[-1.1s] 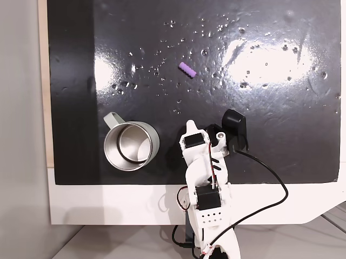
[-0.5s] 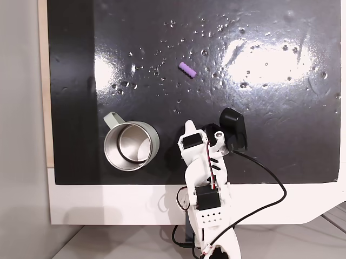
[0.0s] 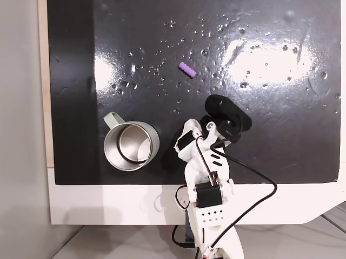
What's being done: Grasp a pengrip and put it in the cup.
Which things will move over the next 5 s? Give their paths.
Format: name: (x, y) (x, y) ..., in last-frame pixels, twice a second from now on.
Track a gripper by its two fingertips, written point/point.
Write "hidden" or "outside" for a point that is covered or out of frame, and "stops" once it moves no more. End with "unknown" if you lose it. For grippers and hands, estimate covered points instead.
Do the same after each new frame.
gripper: (196, 119)/(196, 119) (192, 96)/(192, 96) (193, 73)/(186, 75) (192, 72)/(180, 78) (192, 71)/(181, 79) (193, 70)/(183, 77) (195, 65)/(194, 66) (196, 70)/(196, 71) (192, 69)/(191, 69) (155, 124)/(154, 125) (132, 143)/(132, 143)

